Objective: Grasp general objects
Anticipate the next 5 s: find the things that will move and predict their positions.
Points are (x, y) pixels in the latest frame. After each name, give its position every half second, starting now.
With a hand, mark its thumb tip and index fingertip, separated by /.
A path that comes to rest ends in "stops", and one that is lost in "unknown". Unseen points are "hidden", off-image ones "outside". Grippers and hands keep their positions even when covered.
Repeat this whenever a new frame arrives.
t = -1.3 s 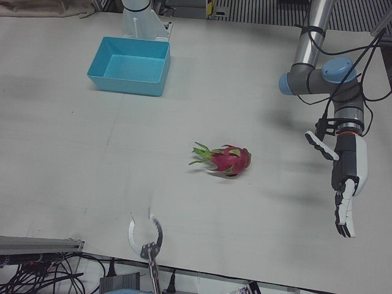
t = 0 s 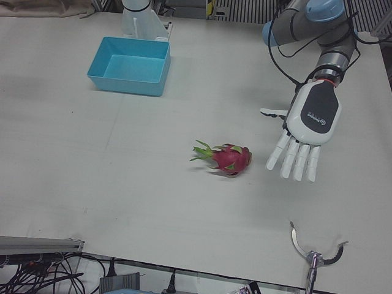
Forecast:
white five-fingered robot hand: (262, 111)/(269, 168) (254, 117)/(253, 169) (237, 124)/(232, 172) (225, 132)/(219, 179) (227, 138)/(224, 185) (223, 136)/(221, 184) (220, 135)/(218, 182) (217, 135)/(216, 183) (215, 137)/(214, 184) (214, 137)/(215, 183) (212, 138)/(218, 179)

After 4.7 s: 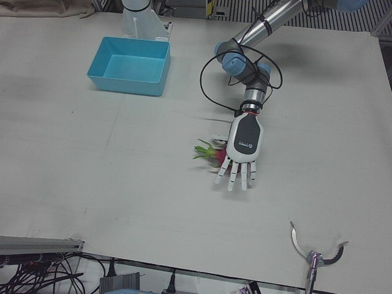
pink dragon fruit with green leaves: (228, 159) (227, 156) (226, 153) (214, 144) (185, 127) (156, 110) (132, 94) (118, 74) (108, 53) (101, 38) (108, 47)
white five-fingered robot hand: (213, 137)/(216, 183) (212, 138)/(219, 176) (210, 140)/(222, 169) (198, 134)/(212, 159) (170, 116)/(182, 142) (142, 98)/(151, 126) (121, 80)/(125, 108) (108, 60)/(110, 88) (99, 39)/(98, 66) (92, 21)/(87, 49) (99, 16)/(80, 49)

